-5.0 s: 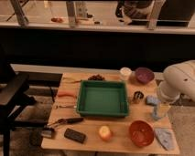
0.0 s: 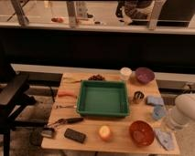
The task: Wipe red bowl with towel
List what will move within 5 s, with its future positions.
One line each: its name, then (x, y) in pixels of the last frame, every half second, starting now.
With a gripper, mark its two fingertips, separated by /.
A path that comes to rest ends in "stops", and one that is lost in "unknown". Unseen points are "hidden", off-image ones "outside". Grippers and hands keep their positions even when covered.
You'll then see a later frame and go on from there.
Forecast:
robot's right gripper: (162, 130)/(161, 124) (158, 135)/(157, 128) (164, 146)/(159, 125) (167, 146)/(162, 122) (168, 148)/(164, 123) (169, 147)/(166, 123) (170, 146)/(168, 123) (171, 147)/(166, 124) (173, 146)/(168, 123) (173, 144)/(170, 125) (172, 141)/(170, 127)

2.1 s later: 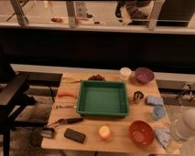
robot's right gripper: (168, 148)/(164, 124) (169, 146)/(167, 123) (170, 146)/(168, 123) (171, 147)/(166, 124) (174, 146)/(169, 123) (173, 143)/(170, 127) (172, 141)/(169, 127) (170, 140)/(168, 128) (168, 135)/(168, 133) (169, 135)/(169, 134) (173, 130)/(173, 129)

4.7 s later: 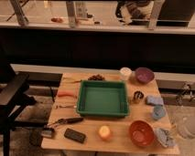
light blue towel: (165, 138) (160, 136) (155, 135) (150, 134) (144, 135) (143, 132) (141, 132) (140, 133) (142, 135) (143, 137) (144, 134)
robot's right gripper: (171, 133)/(170, 132) (174, 129)/(173, 127) (163, 128)/(163, 127) (155, 129)/(155, 128) (150, 130)/(150, 128) (148, 125)/(147, 124) (143, 126)/(143, 124) (142, 126)/(142, 124) (144, 130)/(144, 129) (148, 133)/(148, 132) (148, 128)/(148, 127)

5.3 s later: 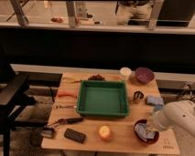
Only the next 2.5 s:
light blue towel: (144, 132) (143, 132) (142, 135) (144, 135) (144, 133) (144, 130)
robot's right gripper: (148, 125)/(148, 124) (145, 126)/(144, 124) (145, 130)/(144, 129) (149, 131)/(149, 129) (150, 124)/(150, 123) (147, 122)/(146, 121)

